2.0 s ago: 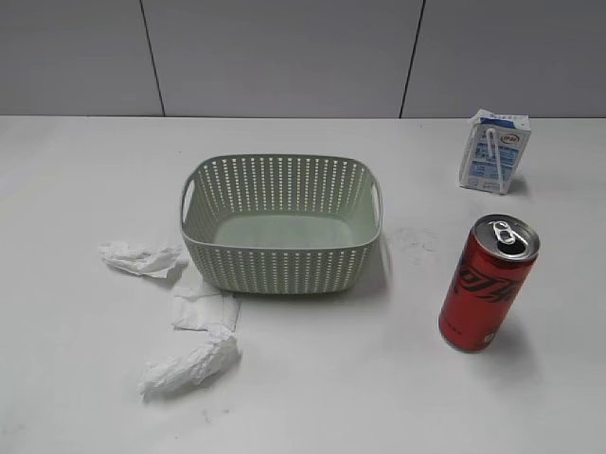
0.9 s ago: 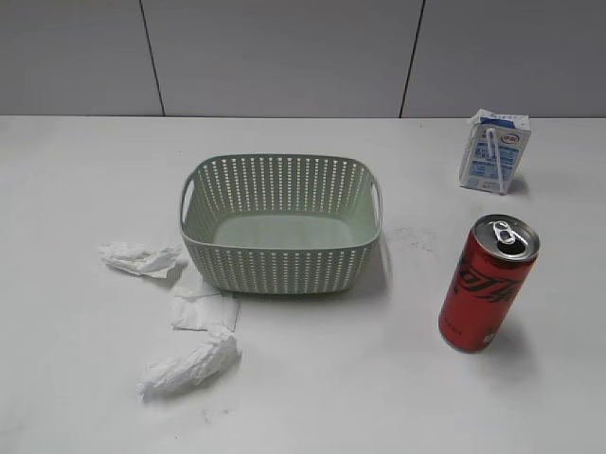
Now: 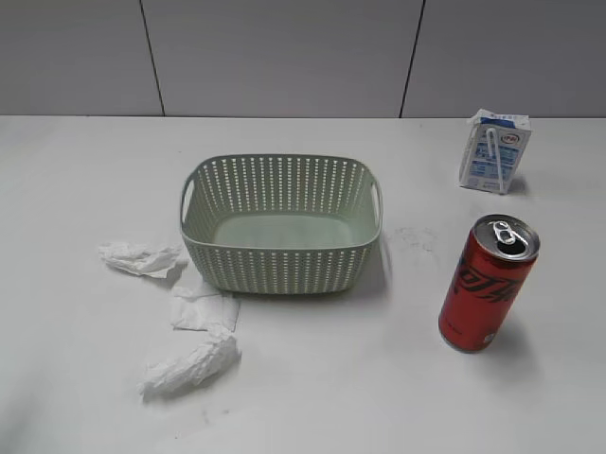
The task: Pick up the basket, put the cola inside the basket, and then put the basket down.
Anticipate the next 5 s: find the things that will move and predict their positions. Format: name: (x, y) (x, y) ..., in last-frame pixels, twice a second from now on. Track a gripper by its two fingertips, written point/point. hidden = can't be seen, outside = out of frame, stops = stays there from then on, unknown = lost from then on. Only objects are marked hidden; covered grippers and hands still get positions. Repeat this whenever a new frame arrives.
green perforated basket: (281, 223) (281, 223) (281, 223) (281, 223) (281, 223) (281, 223) (281, 223) (279, 218) (275, 209) (269, 203) (259, 217)
robot's left gripper: outside outside (113, 114)/(164, 121) (171, 191)/(219, 199) (178, 221)/(222, 228) (184, 221)/(218, 224) (186, 219)/(221, 221) (193, 228)/(214, 230) (206, 216)/(206, 216) (181, 217)/(181, 217) (172, 223)/(172, 223)
robot's right gripper: outside outside outside outside outside outside outside outside outside outside (604, 228)/outside

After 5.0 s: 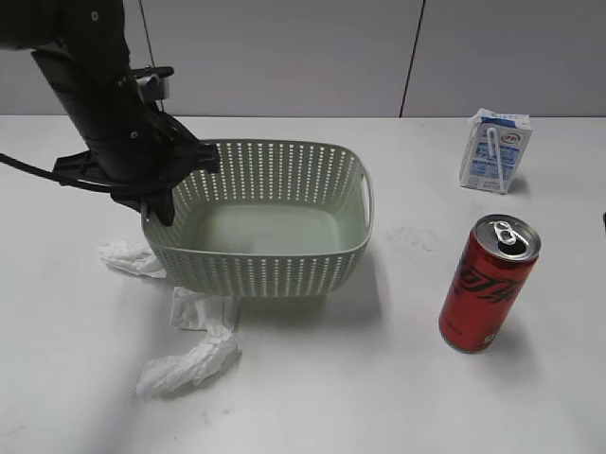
green perforated basket: (259, 218) (259, 215) (259, 215) (259, 215) (261, 215) (267, 211) (269, 211) (268, 213) (270, 214) (275, 205) (280, 204)
red cola can: (488, 283) (488, 283) (488, 282) (494, 278) (491, 186) (374, 96) (320, 155) (305, 186) (303, 186) (306, 178) (308, 179)
robot's left gripper: (171, 224)/(171, 224) (173, 221)/(173, 221) (173, 221)/(173, 221) (173, 221)/(173, 221) (175, 221)/(175, 221) (183, 220)/(183, 220) (183, 220)/(183, 220) (182, 222)/(182, 222) (183, 222)/(183, 222) (187, 223)/(187, 223) (210, 196)/(210, 196)
robot's right gripper: outside (492, 245)/(566, 239) (466, 243)/(537, 239) (467, 269)/(518, 266) (475, 181)/(527, 175) (353, 26)/(405, 16) (288, 169)/(328, 149) (279, 174)/(325, 148) (273, 53)/(329, 33) (505, 64)/(560, 62) outside

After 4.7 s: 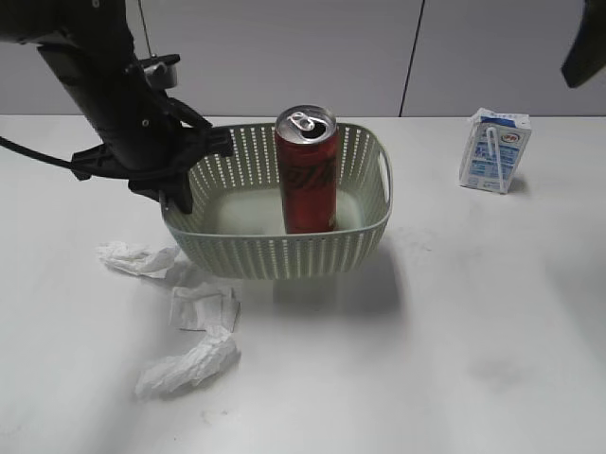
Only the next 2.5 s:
green perforated basket: (276, 201) (282, 205) (287, 210) stops
red cola can: (307, 174) (309, 182) (311, 189) stops
robot's left gripper: (192, 211)/(192, 211) (210, 200)/(210, 200) (204, 214)/(223, 212) (138, 178)/(196, 172) outside outside
robot's right gripper: (581, 82)/outside outside outside outside stops

